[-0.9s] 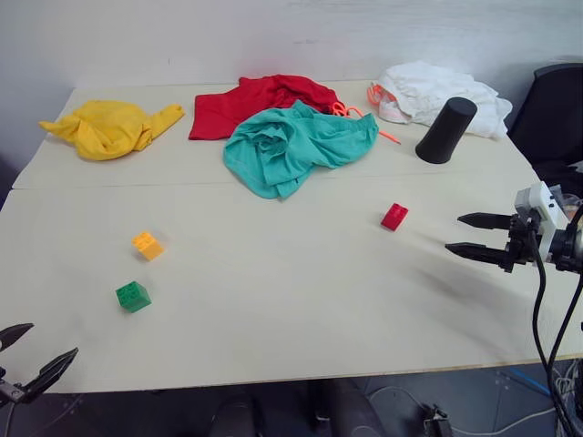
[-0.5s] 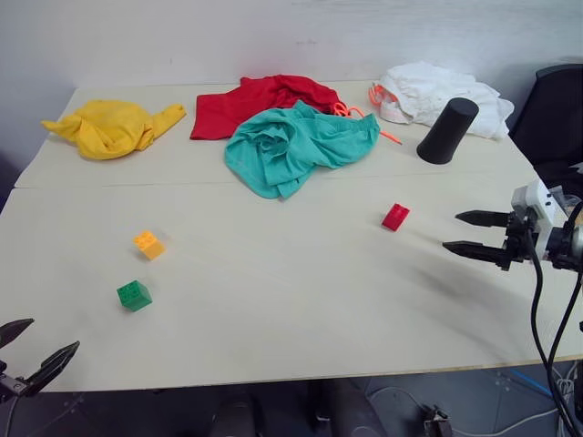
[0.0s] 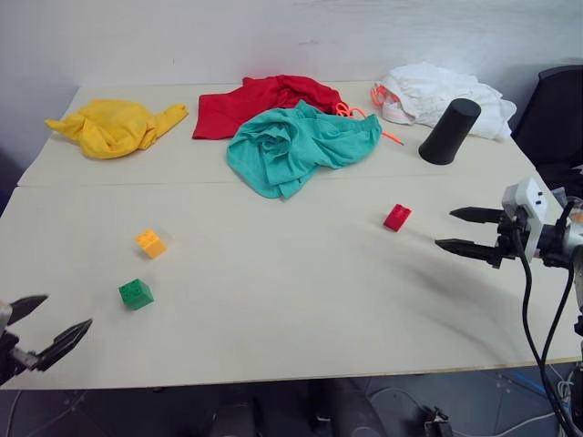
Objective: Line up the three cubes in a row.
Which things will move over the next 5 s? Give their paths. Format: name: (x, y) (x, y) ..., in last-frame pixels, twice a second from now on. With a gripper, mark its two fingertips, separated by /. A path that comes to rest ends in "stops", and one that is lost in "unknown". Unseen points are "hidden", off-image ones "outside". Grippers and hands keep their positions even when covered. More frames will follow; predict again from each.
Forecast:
red cube: (394, 217) (393, 216) (390, 218) (365, 270) (352, 304) (349, 310) stops
green cube: (134, 296) (134, 296) (134, 296) (134, 296) (134, 296) (134, 296) (134, 296) (134, 296) (134, 296) (149, 300) (241, 306)
left gripper: (49, 296)/(93, 319) (162, 263)/(184, 304) (253, 234)/(258, 290) (263, 253)/(259, 310) (274, 260)/(266, 318) (192, 255)/(207, 299) (37, 310)/(76, 339) (124, 271)/(142, 310) (147, 280)/(158, 311) (165, 290)/(170, 309) (257, 297)/(257, 319)
right gripper: (449, 213)/(435, 241) (414, 211)/(405, 235) (384, 213)/(379, 228) (359, 260)/(359, 283) (346, 294)/(349, 319) (347, 262)/(355, 305) (353, 231)/(364, 280) (349, 232)/(360, 283) (343, 228)/(352, 281) (346, 234)/(356, 287) (363, 269)/(375, 323)

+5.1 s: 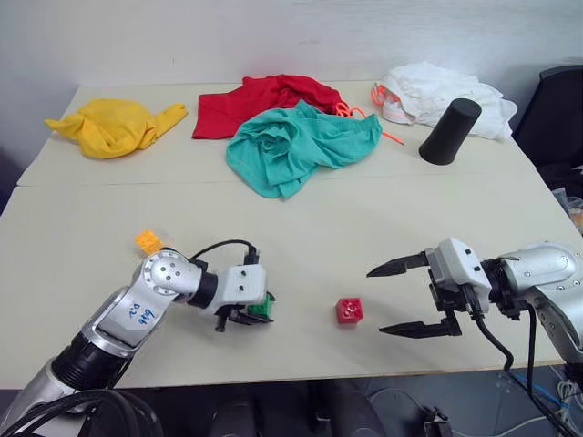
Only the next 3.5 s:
green cube: (260, 307) (267, 315) stops
yellow cube: (148, 245) (148, 245) (148, 245) (148, 245) (148, 245) (152, 246) (206, 295) (216, 314)
left gripper: (275, 299)/(274, 320) (281, 309)/(280, 330) (219, 303)/(225, 348) (132, 271)/(158, 302) (130, 234)/(157, 258) (153, 236)/(170, 252) (218, 288)/(218, 309) (230, 307)/(227, 329)
right gripper: (366, 276)/(379, 330) (368, 279)/(379, 333) (363, 264)/(373, 316) (354, 240)/(362, 290) (350, 234)/(357, 283) (348, 236)/(355, 286) (355, 257)/(365, 308) (356, 266)/(366, 318)

